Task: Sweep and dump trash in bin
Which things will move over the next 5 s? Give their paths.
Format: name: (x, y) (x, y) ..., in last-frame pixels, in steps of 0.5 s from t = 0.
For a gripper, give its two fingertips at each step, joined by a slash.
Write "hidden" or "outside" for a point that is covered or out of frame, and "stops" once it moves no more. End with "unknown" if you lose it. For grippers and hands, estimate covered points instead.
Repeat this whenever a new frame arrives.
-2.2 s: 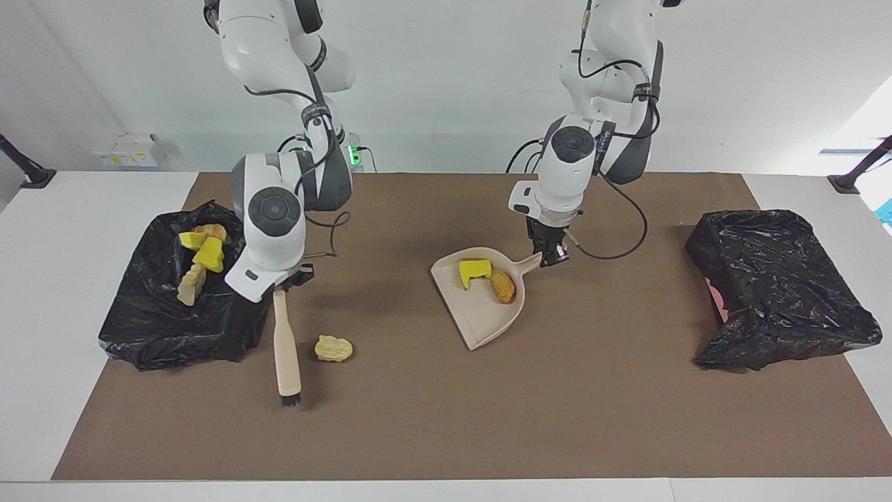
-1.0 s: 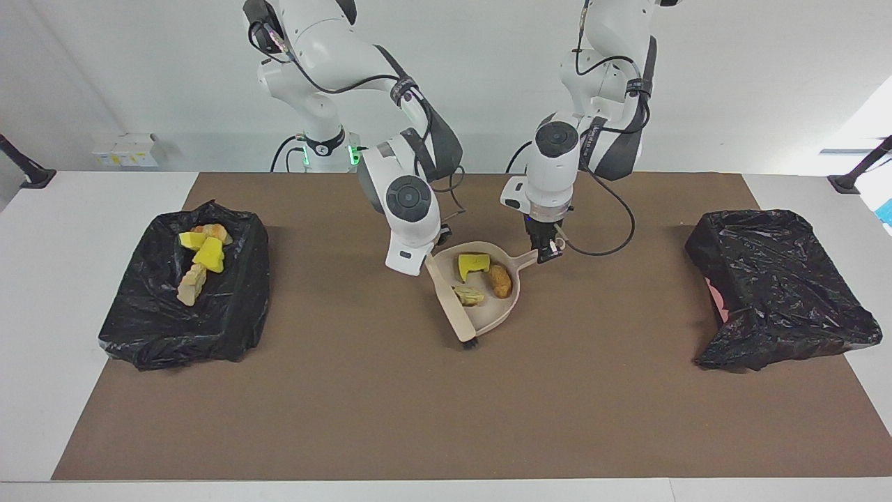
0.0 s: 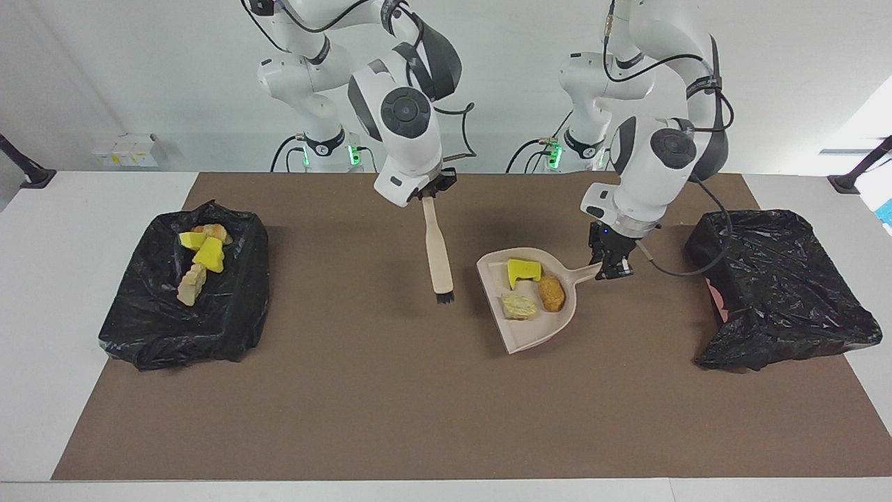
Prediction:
beige hand brush: (438, 251) (469, 219) (485, 212) stops
beige dustpan: (530, 296) (599, 288) (686, 276) (754, 263) (810, 256) (828, 255) (841, 249) (852, 233) (799, 247) (734, 262) (672, 272)
yellow sponge piece: (523, 271) (590, 262) (674, 250) (742, 238) (795, 232) (803, 233) (794, 239) (788, 236) hidden (789, 236) (789, 236)
brown oval food piece: (551, 293) (622, 286) (707, 274) (779, 261) (836, 253) (841, 254) (795, 263) (787, 263) hidden (787, 262) (787, 262)
pale yellow food piece: (519, 305) (589, 298) (676, 285) (744, 272) (798, 266) (811, 272) (798, 283) (797, 283) hidden (797, 283) (797, 283)
robot's left gripper: (594, 267)/(600, 278) (666, 260)/(674, 272) (762, 247)/(771, 259) (843, 228)/(852, 240) outside outside outside outside outside (787, 192)/(802, 200) (702, 200)/(717, 205)
robot's right gripper: (420, 197)/(431, 195) (460, 164)/(471, 163) (481, 171)/(491, 171) (481, 177)/(490, 177) (479, 178)/(488, 178) (476, 179)/(491, 180) (469, 197)/(497, 200) (408, 225)/(445, 233) (324, 206)/(369, 213) (274, 171)/(322, 180) (245, 141)/(292, 152)

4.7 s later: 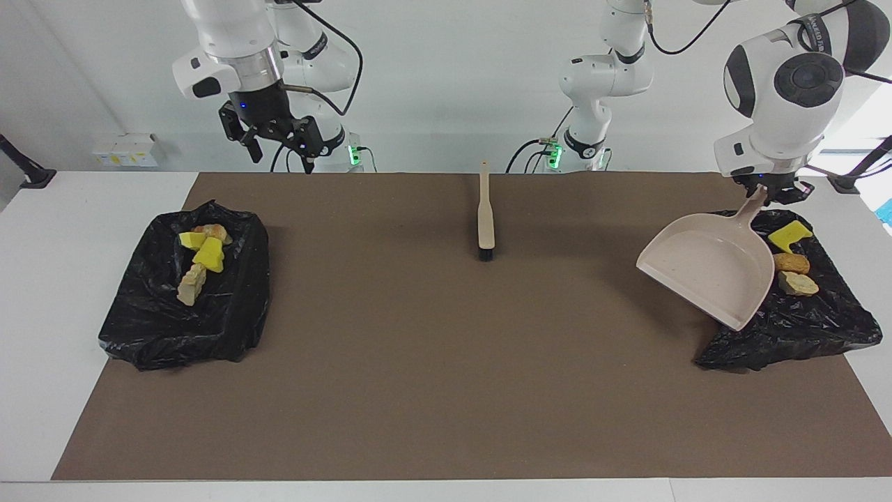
beige dustpan: (709, 266) (646, 275) (571, 276) (509, 308) (491, 330) stops
robot's left gripper: (751, 194)/(767, 201) (666, 202)/(682, 206) (583, 202)/(598, 206) (515, 245)/(528, 248) (492, 267)/(505, 269) (489, 268)/(505, 269) (521, 272)/(561, 270) (603, 277)/(644, 273) (661, 246)/(705, 244) (669, 231)/(714, 232) (672, 206)/(719, 209)
robot's right gripper: (259, 159)/(307, 169) (235, 144)/(283, 154) (228, 148)/(278, 156) (224, 148)/(273, 157) (219, 149)/(269, 156) (217, 149)/(267, 157) stops

